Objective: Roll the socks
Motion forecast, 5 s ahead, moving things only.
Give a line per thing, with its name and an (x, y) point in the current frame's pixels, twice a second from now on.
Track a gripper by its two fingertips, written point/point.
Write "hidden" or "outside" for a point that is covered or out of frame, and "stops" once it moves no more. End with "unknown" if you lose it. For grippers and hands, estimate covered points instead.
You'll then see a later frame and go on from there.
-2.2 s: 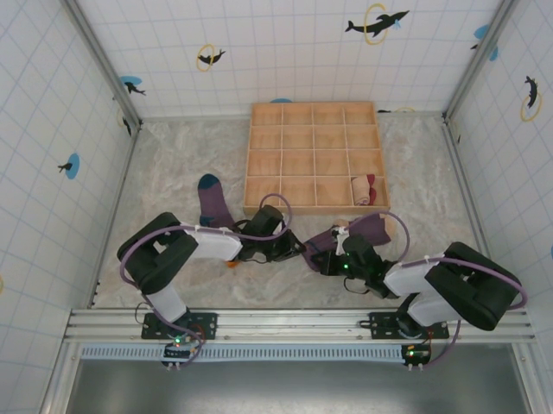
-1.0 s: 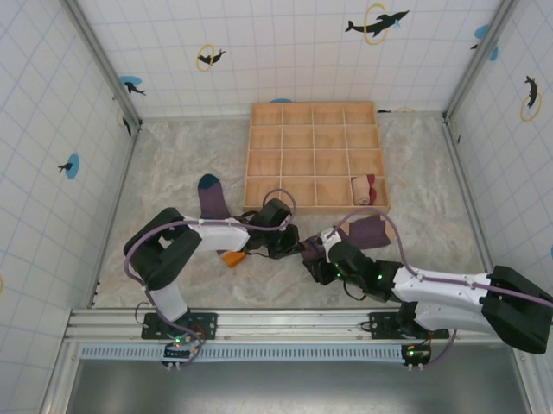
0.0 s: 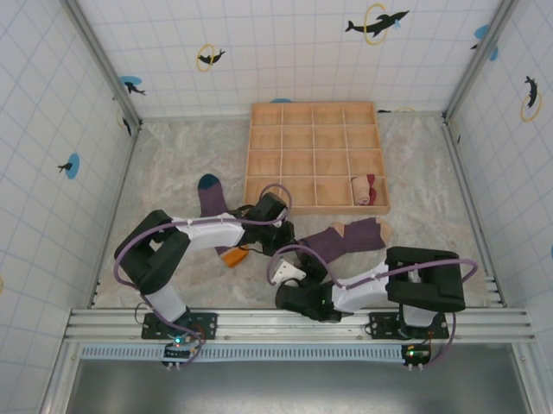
purple sock with tan toe and heel: (346, 239) (346, 238) (349, 236) (354, 235) (356, 235) (359, 235) (362, 238) (354, 238) (337, 236) (329, 236) (326, 237)
robot's left gripper: (297, 248)/(298, 247) (286, 251)/(304, 243) (280, 243)/(298, 234) (281, 250)/(296, 241) (295, 254)/(308, 249) (311, 254)/(321, 250) (322, 250)/(325, 249) (318, 247)/(319, 247) (294, 245)/(294, 244) (288, 248)/(288, 248) (287, 250)/(287, 249)
robot's right gripper: (296, 266)/(305, 254) (305, 258)/(307, 257) (309, 258)/(311, 256) (321, 257)/(322, 256) (322, 256)/(323, 256) (327, 255)/(328, 255) (327, 254)/(328, 254) (327, 254)/(335, 257) (310, 257)/(324, 249) (292, 269)/(307, 253) (287, 263)/(297, 251)

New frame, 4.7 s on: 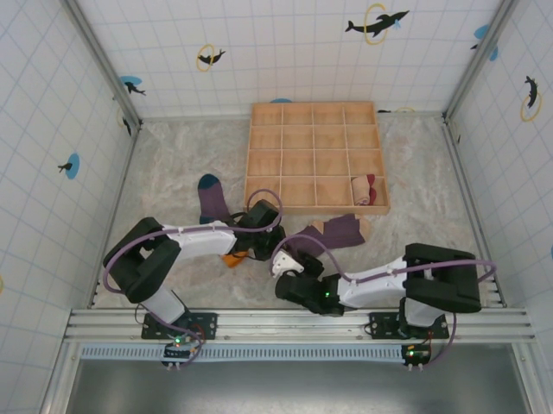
purple sock with tan toe and heel: (327, 236) (326, 237) (324, 235) (326, 235) (334, 241) (336, 244) (337, 245) (329, 241) (318, 237) stops
robot's left gripper: (287, 249)/(288, 249) (285, 251)/(286, 250) (271, 252)/(288, 242) (270, 245)/(286, 236) (279, 251)/(291, 245) (296, 256)/(306, 252) (306, 253)/(307, 253) (291, 247)/(292, 246) (281, 249)/(282, 248) (280, 250)/(281, 250) (270, 253)/(287, 244)
robot's right gripper: (287, 267)/(299, 251) (288, 259)/(292, 254) (291, 257)/(292, 257) (294, 255)/(295, 255) (308, 259)/(309, 259) (311, 259)/(311, 260) (312, 258)/(313, 259) (294, 252)/(306, 251) (285, 267)/(303, 251) (278, 267)/(288, 254) (291, 258)/(292, 257)

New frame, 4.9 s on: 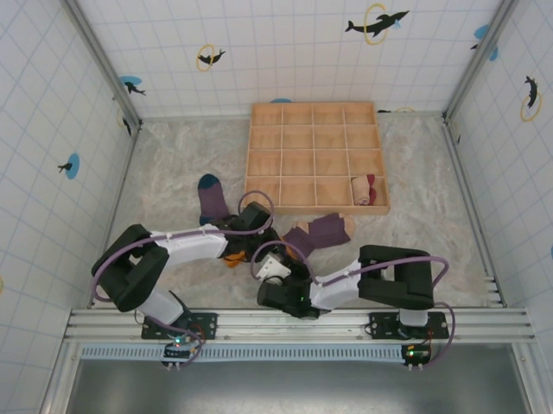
robot's left gripper: (273, 253)/(284, 248) (267, 243)/(286, 232) (268, 248)/(283, 241) (281, 252)/(292, 247) (291, 249)/(292, 248) (286, 249)/(287, 248) (285, 249)/(287, 249) (280, 250)/(289, 247) (269, 241)/(289, 232) (262, 241)/(282, 232) (261, 248)/(279, 240)
robot's right gripper: (288, 258)/(288, 257) (291, 257)/(292, 257) (296, 254)/(297, 254) (296, 255)/(296, 255) (297, 255)/(299, 256) (286, 262)/(303, 255) (280, 268)/(292, 255) (289, 257)/(290, 256) (283, 260)/(285, 258) (288, 252)/(289, 251) (289, 251)/(291, 250)

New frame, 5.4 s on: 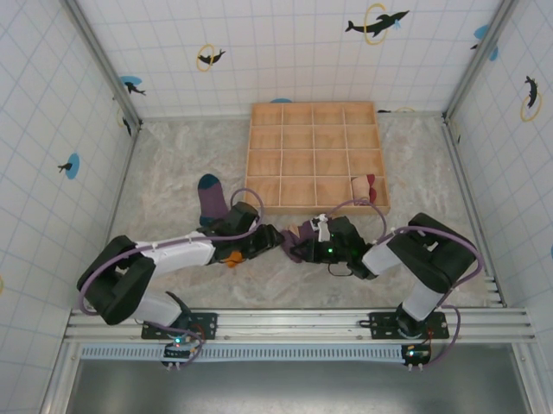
robot's left gripper: (269, 247)/(283, 239) (281, 249)/(293, 243) (288, 246)/(290, 245) (278, 246)/(280, 245) (279, 248)/(281, 247) (265, 246)/(283, 236) (261, 243)/(280, 232) (271, 243)/(286, 235) (291, 249)/(302, 244) (296, 244)/(297, 243) (280, 245)/(281, 245)
robot's right gripper: (292, 251)/(293, 252) (293, 252)/(294, 253) (297, 252)/(305, 255) (287, 257)/(304, 246) (279, 264)/(288, 252) (283, 256)/(286, 253) (291, 249)/(294, 247) (303, 253)/(305, 254) (304, 253)/(306, 255) (298, 248)/(307, 253) (289, 256)/(307, 245)

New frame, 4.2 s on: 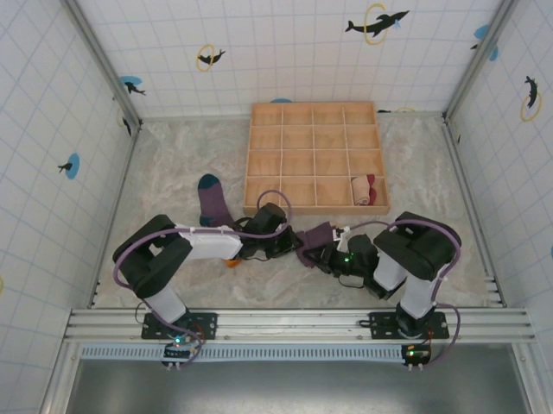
purple sock with tan toe and heel: (316, 243) (310, 242) (304, 241) (300, 240) (301, 238) (302, 235) (304, 241) (306, 242) (303, 242) (299, 242) (298, 242)
robot's left gripper: (298, 246)/(302, 245) (285, 241)/(286, 240) (280, 247)/(281, 246) (279, 247)/(280, 247) (265, 251)/(283, 240) (269, 242)/(285, 234) (276, 243)/(290, 236) (288, 244)/(292, 241) (287, 243)/(289, 242) (282, 245)/(284, 244) (282, 245)/(284, 244)
robot's right gripper: (305, 253)/(306, 255) (295, 245)/(310, 245) (285, 263)/(300, 248) (284, 259)/(290, 253) (285, 245)/(288, 243) (294, 247)/(296, 246) (299, 253)/(301, 255) (299, 253)/(301, 254) (291, 247)/(303, 247) (281, 257)/(298, 244) (287, 259)/(295, 251)

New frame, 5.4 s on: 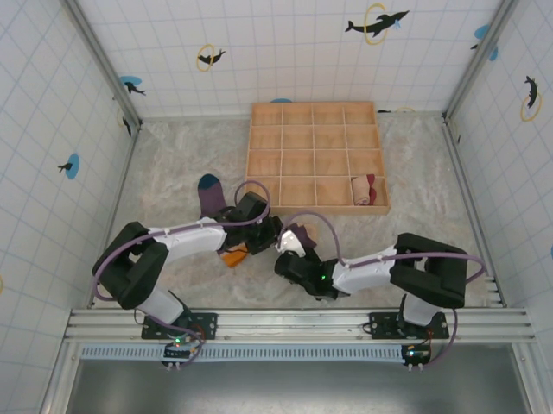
robot's left gripper: (270, 245)/(288, 233) (274, 240)/(293, 231) (278, 244)/(293, 237) (288, 244)/(299, 239) (292, 241)/(295, 239) (289, 243)/(293, 241) (289, 243)/(293, 241) (279, 247)/(296, 239) (283, 242)/(299, 235) (288, 240)/(300, 234) (297, 235)/(301, 234)
robot's right gripper: (289, 252)/(293, 249) (292, 245)/(296, 244) (299, 250)/(301, 251) (299, 249)/(301, 250) (296, 247)/(307, 248) (285, 252)/(302, 242) (285, 254)/(299, 244) (293, 247)/(296, 246) (298, 245)/(300, 245) (304, 242)/(306, 242) (305, 240)/(312, 244)

